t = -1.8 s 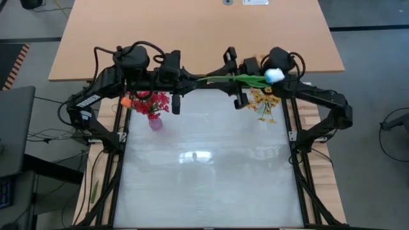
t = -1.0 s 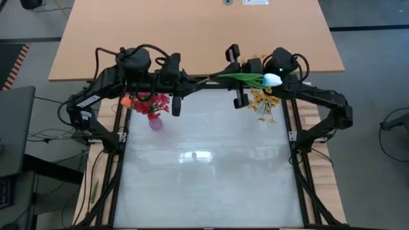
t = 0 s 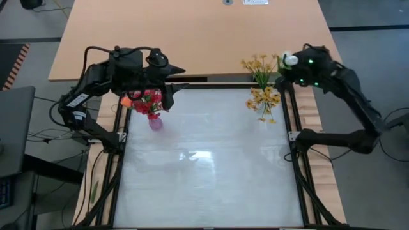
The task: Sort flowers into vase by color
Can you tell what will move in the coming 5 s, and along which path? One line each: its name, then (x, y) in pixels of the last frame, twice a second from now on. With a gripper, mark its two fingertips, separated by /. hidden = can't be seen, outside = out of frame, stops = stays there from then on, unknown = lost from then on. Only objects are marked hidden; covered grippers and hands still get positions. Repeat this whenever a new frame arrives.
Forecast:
robot's left gripper: (185, 72)/(189, 83) (184, 70)/(188, 81) (183, 68)/(188, 78) (183, 69)/(188, 78) (183, 69)/(188, 79) (184, 70)/(188, 80) (183, 67)/(187, 78) (182, 70)/(186, 81) (182, 71)/(185, 82) (182, 74)/(185, 85) (175, 71)/(177, 83)
robot's right gripper: (279, 70)/(280, 70) (277, 75)/(277, 74) (273, 84)/(273, 84) (271, 86)/(271, 86) (267, 88)/(272, 86) (270, 86)/(281, 82) (271, 93)/(282, 89) (276, 82)/(287, 77) (275, 66)/(283, 61) (265, 73)/(265, 73) (263, 70)/(264, 69)

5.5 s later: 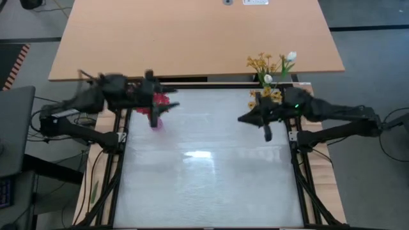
robot's left gripper: (176, 89)/(178, 100) (185, 112)/(188, 121) (180, 118)/(183, 127) (162, 117)/(166, 125) (162, 121)/(165, 128) stops
robot's right gripper: (238, 118)/(238, 118) (240, 125)/(240, 125) (241, 122)/(241, 122) (248, 115)/(248, 115) (247, 121)/(247, 121) (248, 121)/(248, 121) stops

